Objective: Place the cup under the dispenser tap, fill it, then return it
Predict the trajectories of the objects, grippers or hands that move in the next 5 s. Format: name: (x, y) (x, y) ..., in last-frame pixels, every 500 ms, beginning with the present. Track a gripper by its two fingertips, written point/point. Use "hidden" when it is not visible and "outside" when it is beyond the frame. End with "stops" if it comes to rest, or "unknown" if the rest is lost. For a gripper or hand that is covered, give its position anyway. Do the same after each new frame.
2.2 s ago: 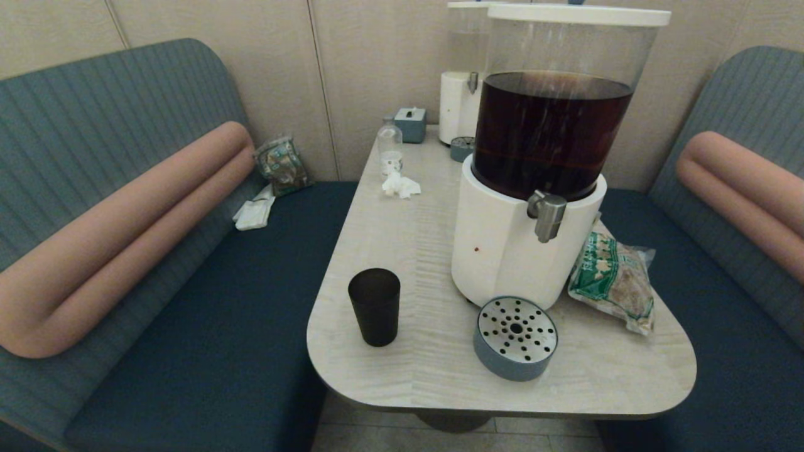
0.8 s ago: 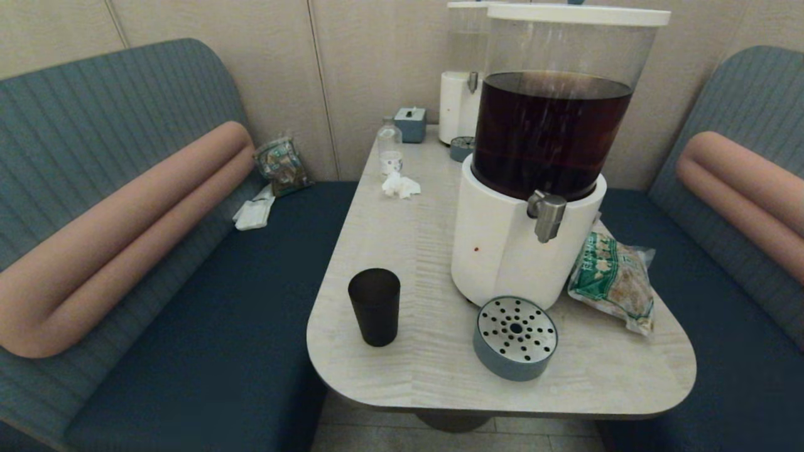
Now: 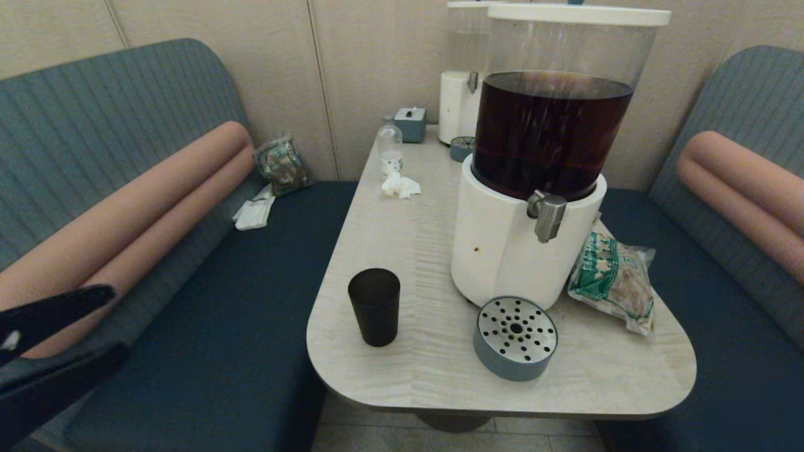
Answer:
black cup: (376, 306) (376, 306) (376, 306) (376, 306) (376, 306) (376, 306) (376, 306) (375, 306) (374, 302) (376, 299) (394, 292)
robot's left gripper: (109, 283)/(109, 334) (211, 268)/(247, 346) (262, 260)/(287, 337) (293, 285)/(311, 341) (318, 285)/(335, 330) (351, 297)/(367, 342) (363, 290)/(383, 331) (371, 283)/(393, 321) (378, 290)/(391, 313) (377, 289)/(390, 312) (400, 283)/(415, 311)

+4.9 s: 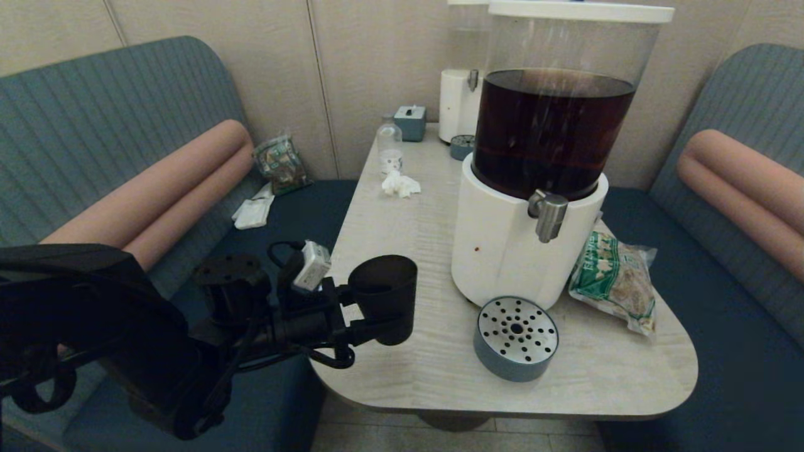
black cup: (384, 298) (456, 260) (505, 284) (514, 295) (522, 300) (526, 303) stops
robot's left gripper: (391, 285)/(405, 313) (458, 242)/(478, 269) (499, 268)/(520, 293) (510, 284)/(532, 309) (517, 291)/(539, 317) (518, 294)/(539, 320) (518, 293)/(539, 320) (517, 294)/(539, 320) (515, 293)/(546, 329) (511, 291)/(548, 335) (495, 303)/(536, 355)

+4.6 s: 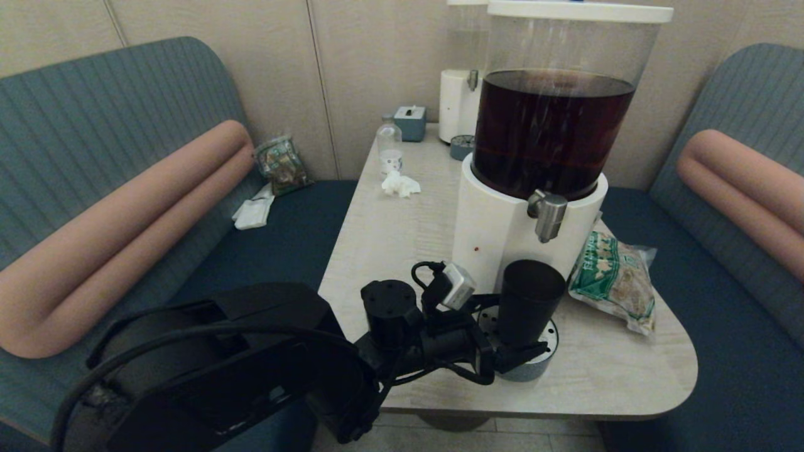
robot's left gripper: (508, 294)/(546, 340) (490, 303)/(533, 355) (469, 312)/(507, 364) (324, 228)/(325, 228) outside outside outside stops
robot's right gripper: outside outside outside outside outside outside outside outside outside outside (757, 196)/(759, 196)

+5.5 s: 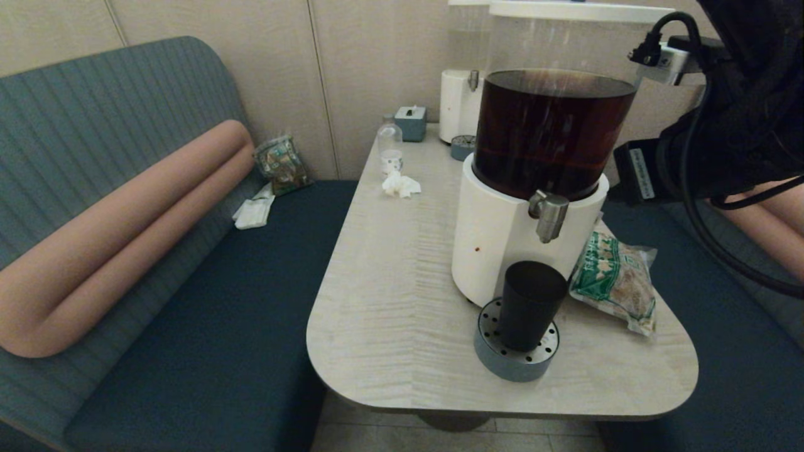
robot's right gripper: (627, 185)/(629, 185) (585, 178)/(587, 178) (564, 172)/(566, 172) (556, 172)/(557, 172) (549, 173)/(550, 173) (544, 173)/(546, 173) (556, 154)/(558, 154) (604, 150)/(606, 150) outside outside outside

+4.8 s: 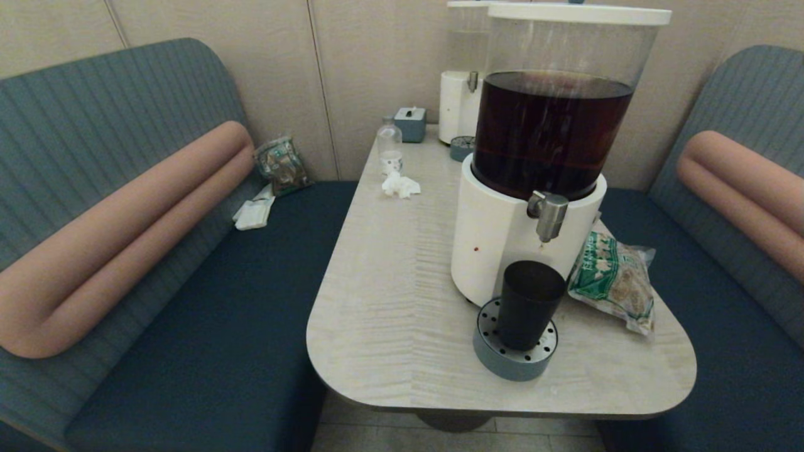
robot's left gripper: outside outside outside outside outside (235, 104)/(233, 102) (424, 277)/(424, 277) (471, 262)/(471, 262) (500, 217)/(501, 217) (525, 198)/(525, 197) (531, 194)/(532, 194)

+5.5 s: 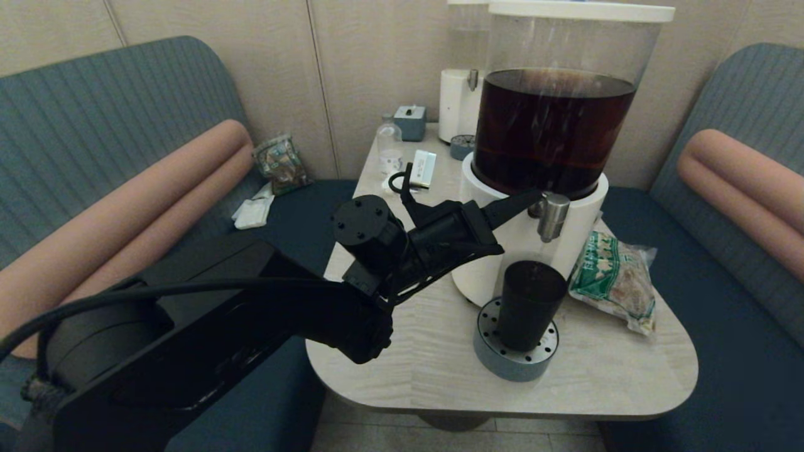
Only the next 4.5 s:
robot's left gripper: (535, 188)/(535, 188) (538, 180)/(539, 180) (543, 183)/(544, 183) (555, 189)/(556, 189) (565, 191)/(566, 190) (552, 168)/(552, 168) (512, 155)/(513, 154) (422, 276)/(423, 277) (378, 269)/(379, 270) (336, 225)/(336, 226)

